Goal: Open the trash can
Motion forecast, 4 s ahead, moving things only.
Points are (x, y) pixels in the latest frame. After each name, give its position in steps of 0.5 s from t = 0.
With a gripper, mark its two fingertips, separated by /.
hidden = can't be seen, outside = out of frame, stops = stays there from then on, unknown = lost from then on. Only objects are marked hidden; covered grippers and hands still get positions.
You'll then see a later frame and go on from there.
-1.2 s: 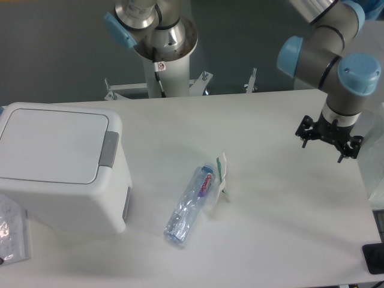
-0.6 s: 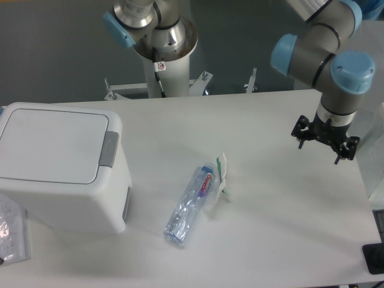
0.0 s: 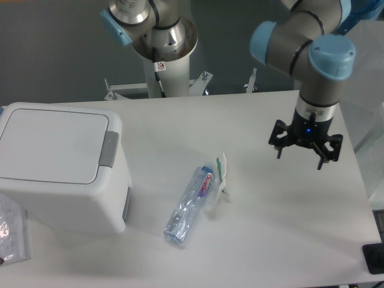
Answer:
white trash can lid: (52, 146) (52, 146) (52, 146) (52, 146) (52, 146) (52, 146) (36, 140) (6, 127) (6, 127)
gripper: (320, 165)/(282, 156) (264, 163)/(222, 157) (170, 166)/(125, 156) (156, 162)/(111, 153) (149, 161)/(104, 152) (156, 160)/(112, 153) (161, 160)/(117, 154) (168, 160)/(124, 154) (220, 153)/(174, 152)

